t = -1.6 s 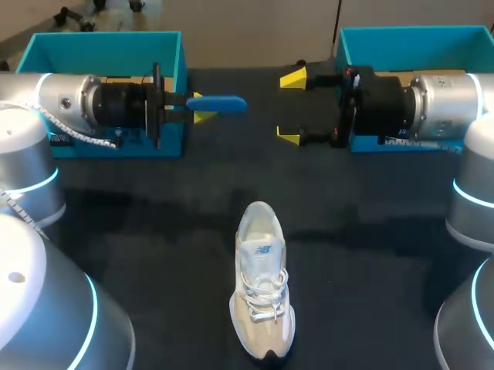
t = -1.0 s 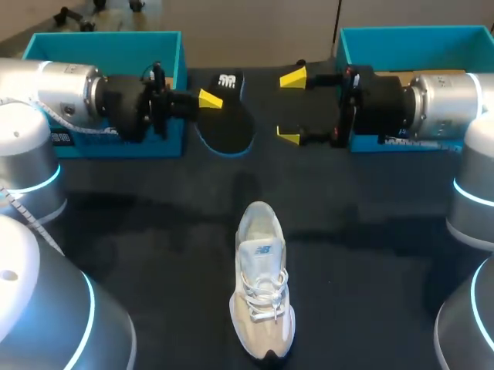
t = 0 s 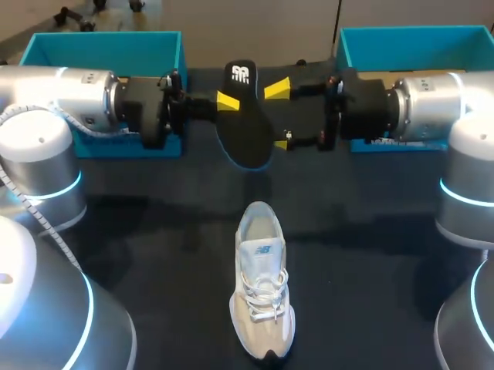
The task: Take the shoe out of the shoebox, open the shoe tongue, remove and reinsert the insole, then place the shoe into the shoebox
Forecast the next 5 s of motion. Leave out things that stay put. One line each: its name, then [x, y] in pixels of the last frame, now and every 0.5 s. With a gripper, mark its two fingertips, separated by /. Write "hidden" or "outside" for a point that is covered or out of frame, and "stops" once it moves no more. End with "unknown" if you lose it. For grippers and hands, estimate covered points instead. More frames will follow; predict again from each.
black insole with blue underside: [244, 118] [246, 119] [248, 120] [248, 121] [248, 121] [247, 121] [247, 122] [253, 117] [258, 114] [261, 115] [265, 119]
robot's left gripper: [238, 107]/[238, 109] [239, 105]/[239, 108] [241, 108]/[241, 110] [241, 108]/[241, 110] [241, 109]/[241, 111] [241, 109]/[241, 112] [241, 110]/[241, 112] [235, 103]/[232, 126] [220, 95]/[213, 131] [221, 110]/[205, 148] [210, 130]/[189, 172]
robot's right gripper: [266, 97]/[266, 135] [253, 102]/[257, 139] [245, 114]/[247, 131] [250, 121]/[252, 132] [251, 123]/[252, 131] [250, 126]/[251, 131] [251, 127]/[251, 129] [255, 122]/[256, 123] [262, 121]/[262, 122] [265, 124]/[266, 125] [269, 135]/[270, 135]

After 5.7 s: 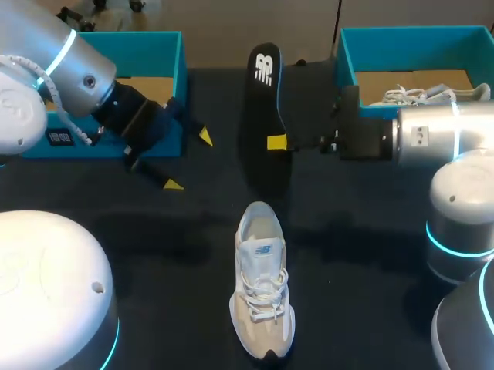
black insole with blue underside: [264, 123] [258, 133] [260, 138] [262, 143] [262, 146] [260, 147] [258, 148] [258, 147] [259, 148] [257, 152] [255, 158]
robot's left gripper: [208, 144]/[183, 183] [211, 174]/[189, 212] [208, 176]/[186, 214] [203, 195]/[187, 230] [208, 205]/[193, 239] [209, 211]/[197, 243] [220, 216]/[208, 249] stops
robot's right gripper: [268, 142]/[269, 142] [261, 158]/[261, 158] [261, 157]/[261, 157] [266, 169]/[266, 169] [266, 172]/[266, 171] [262, 174]/[263, 173] [260, 175]/[261, 174] [261, 174]/[261, 173] [261, 173]/[261, 173] [262, 176]/[262, 175] [258, 183]/[258, 182]

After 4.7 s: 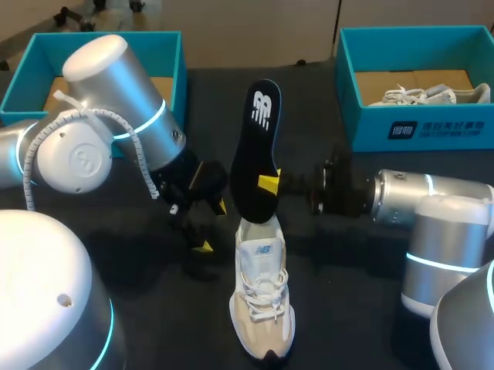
black insole with blue underside: [255, 153] [255, 161] [252, 171] [251, 186] [251, 194] [250, 199] [251, 195] [253, 181] [255, 167] [257, 168] [259, 173]
robot's right gripper: [259, 180]/[259, 179] [257, 187]/[258, 186] [252, 196]/[253, 195] [252, 208]/[252, 207] [252, 215]/[252, 214] [249, 218]/[249, 217] [249, 218]/[249, 217] [252, 196]/[252, 196] [256, 187]/[256, 186] [260, 191]/[260, 191] [262, 194]/[262, 193]

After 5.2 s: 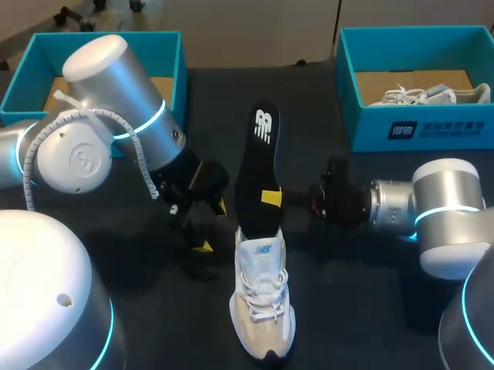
black insole with blue underside: [259, 175] [260, 181] [260, 187] [260, 193] [260, 201] [260, 208] [259, 212] stops
robot's right gripper: [261, 195]/[261, 195] [261, 201]/[261, 200] [263, 209]/[263, 209] [262, 214]/[262, 214] [262, 221]/[262, 220] [263, 228]/[263, 228] [260, 240]/[260, 239] [260, 240]/[260, 240] [258, 238]/[258, 237] [257, 237]/[257, 234] [255, 228]/[255, 224]

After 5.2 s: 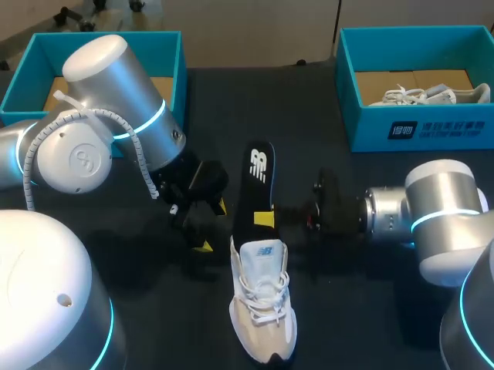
black insole with blue underside: [255, 212] [255, 213] [255, 220] [256, 233] [257, 238] [257, 239] [257, 245] [258, 253] [258, 255] [258, 258] [258, 264]
robot's right gripper: [254, 220]/[254, 216] [254, 211]/[254, 209] [254, 217]/[254, 217] [253, 232]/[253, 231] [253, 240]/[253, 238] [250, 227]/[251, 224] [253, 222]/[253, 221] [250, 233]/[250, 233] [251, 237]/[252, 235] [252, 224]/[253, 222] [251, 232]/[252, 231]

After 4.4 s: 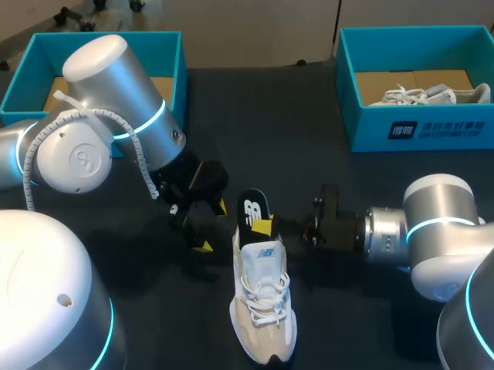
black insole with blue underside: [258, 257] [258, 263] [259, 269] [260, 269] [260, 271] [260, 273] [260, 275] [261, 280] stops
robot's right gripper: [251, 226]/[253, 224] [252, 228]/[252, 228] [251, 238]/[251, 238] [251, 230]/[253, 227] [252, 226]/[252, 226] [251, 238]/[251, 238] [248, 229]/[252, 226] [251, 232]/[251, 231] [250, 235]/[251, 234] [246, 225]/[254, 219] [259, 216]/[270, 207]

